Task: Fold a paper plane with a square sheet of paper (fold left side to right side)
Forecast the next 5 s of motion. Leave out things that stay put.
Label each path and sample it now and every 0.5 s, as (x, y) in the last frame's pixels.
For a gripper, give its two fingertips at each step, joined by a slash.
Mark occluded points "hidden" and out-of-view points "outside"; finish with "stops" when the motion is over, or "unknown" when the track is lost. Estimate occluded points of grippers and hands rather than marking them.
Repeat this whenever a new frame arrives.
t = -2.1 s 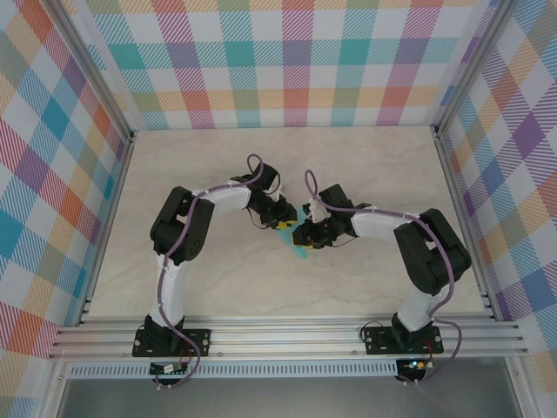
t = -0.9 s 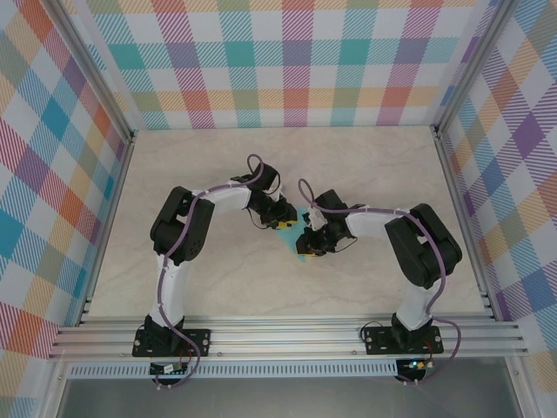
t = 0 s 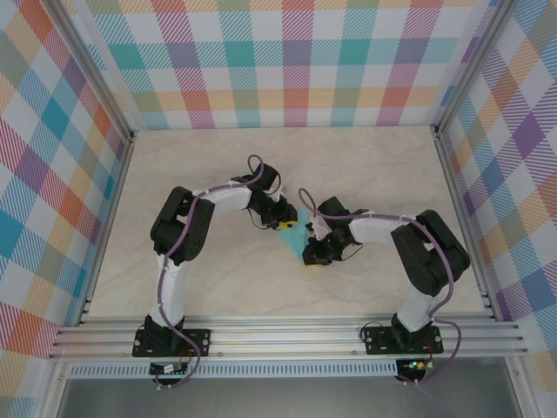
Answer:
robot's left gripper: (291, 227)/(297, 224) (291, 227)/(297, 224) (291, 227)/(297, 224) (291, 224)/(298, 220) (286, 205)/(292, 200) (273, 198)/(279, 194) (299, 236)/(303, 234) (299, 237)/(302, 235) (294, 214)/(298, 211) (275, 200)/(282, 194) (280, 215)/(288, 209)
robot's right gripper: (304, 265)/(306, 266) (301, 255)/(302, 255) (300, 254)/(302, 254) (301, 255)/(302, 256) (300, 255)/(302, 255) (301, 255)/(301, 255) (301, 255)/(301, 255) (301, 255)/(301, 255) (301, 255)/(301, 255) (297, 252)/(303, 253) (316, 221)/(332, 224)

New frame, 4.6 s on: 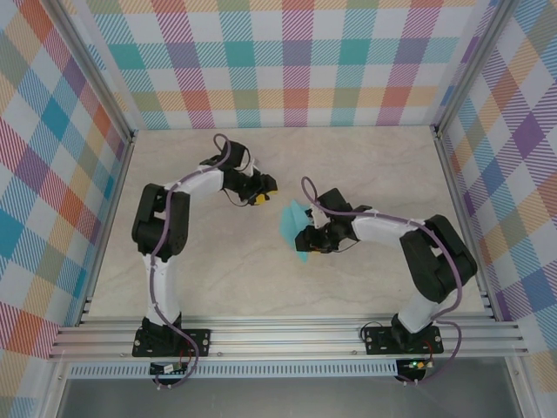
turquoise folded paper: (296, 228) (297, 219) (299, 210) (300, 201) (295, 177) (296, 178) (304, 178) (310, 177) hidden hidden (295, 228)
robot's left gripper: (270, 198)/(278, 192) (286, 221)/(294, 216) (299, 221)/(304, 218) (298, 189)/(298, 188) (294, 158)/(295, 157) (294, 163)/(296, 161) (287, 169)/(294, 163) (243, 172)/(261, 166) (199, 184)/(225, 175) (200, 191)/(226, 181) (263, 225)/(280, 216)
robot's right gripper: (297, 249)/(306, 250) (316, 225)/(332, 229) (316, 226)/(331, 231) (317, 214)/(332, 222) (302, 200)/(308, 207) (300, 195)/(302, 199) (304, 198)/(305, 199) (314, 204)/(315, 204) (313, 221)/(314, 219) (293, 249)/(315, 230) (315, 226)/(341, 225)

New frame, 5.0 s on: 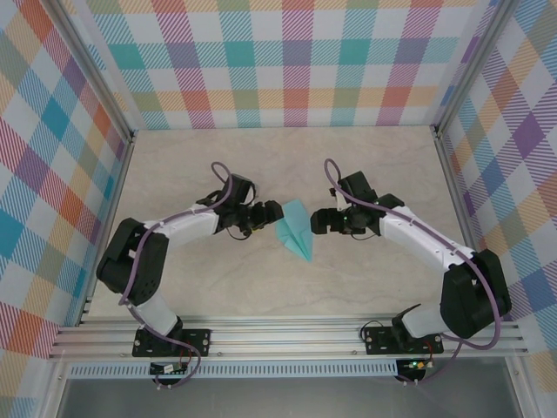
turquoise folded paper: (295, 228) (296, 227) (298, 226) (299, 225) (301, 225) (301, 226) (303, 218) (306, 214) (311, 215) (313, 218) (318, 227)
robot's left gripper: (263, 225)/(281, 216) (278, 238)/(297, 228) (287, 242)/(301, 233) (292, 238)/(300, 232) (296, 233)/(302, 229) (298, 232)/(300, 231) (300, 223)/(300, 223) (303, 222)/(304, 222) (297, 220)/(306, 220) (270, 208)/(283, 207) (282, 230)/(294, 229)
robot's right gripper: (315, 226)/(341, 225) (316, 225)/(341, 227) (318, 226)/(341, 228) (318, 227)/(342, 230) (317, 228)/(341, 231) (318, 229)/(341, 232) (320, 227)/(335, 232) (315, 221)/(321, 225) (317, 220)/(317, 220) (320, 219)/(320, 219) (327, 231)/(327, 231)

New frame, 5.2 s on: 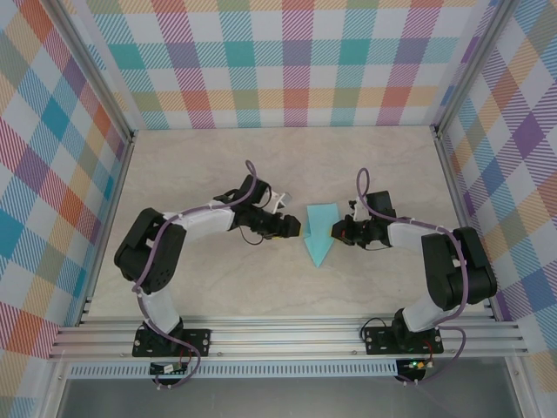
turquoise folded paper: (321, 231) (321, 231) (317, 234) (316, 236) (316, 236) (315, 236) (313, 238) stops
robot's left gripper: (290, 236)/(302, 235) (310, 237)/(321, 236) (311, 239)/(320, 238) (309, 238)/(321, 236) (305, 227)/(316, 226) (312, 247)/(321, 247) (307, 249)/(312, 249) (307, 250)/(311, 249) (306, 249)/(309, 249) (302, 248)/(312, 250) (302, 252)/(317, 259)
robot's right gripper: (330, 234)/(330, 234) (331, 235)/(331, 235) (324, 238)/(324, 238) (322, 241)/(322, 241) (322, 241)/(323, 241) (322, 241)/(323, 241) (320, 239)/(323, 241) (315, 233)/(317, 235) stops

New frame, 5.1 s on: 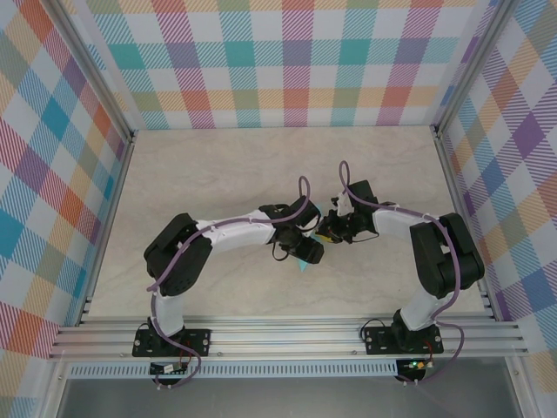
robot's left gripper: (302, 251)/(317, 258) (301, 251)/(316, 259) (304, 251)/(314, 256) (305, 248)/(317, 254) (305, 247)/(314, 252) (290, 240)/(306, 245) (295, 238)/(311, 239) (304, 239)/(307, 239) (301, 240)/(301, 240) stops
robot's right gripper: (314, 234)/(316, 236) (314, 237)/(316, 239) (314, 236)/(319, 240) (315, 233)/(319, 236) (315, 233)/(317, 235) (321, 217)/(330, 221) (323, 218)/(332, 222) (322, 216)/(332, 220) (317, 212)/(326, 216) stops

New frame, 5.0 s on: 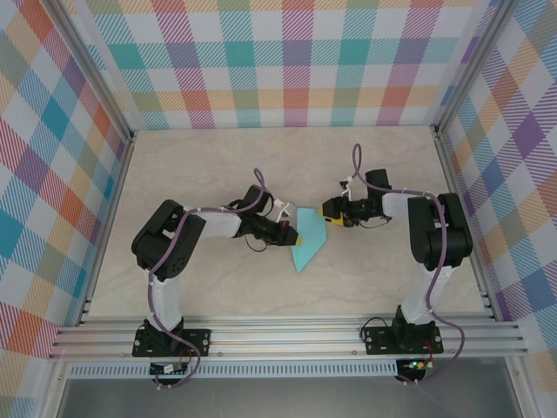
turquoise folded paper: (308, 236) (309, 236) (306, 236) (305, 235) (306, 236) (306, 236) (306, 236) (307, 236) (306, 234) (303, 230) (300, 226)
robot's left gripper: (300, 243)/(300, 243) (300, 243)/(300, 243) (276, 227)/(289, 229) (292, 248)/(308, 259) (300, 246)/(315, 262) (297, 249)/(307, 260) (299, 248)/(309, 259) (303, 251)/(306, 255) (302, 249)/(302, 249) (303, 242)/(303, 242) (303, 239)/(303, 239)
robot's right gripper: (318, 214)/(325, 219) (317, 218)/(319, 220) (318, 221)/(318, 221) (317, 218)/(317, 218) (318, 220)/(318, 220) (318, 221)/(318, 221) (319, 223)/(319, 223) (319, 223)/(319, 223) (319, 214)/(325, 219) (323, 219)/(332, 225) (310, 226)/(318, 231)

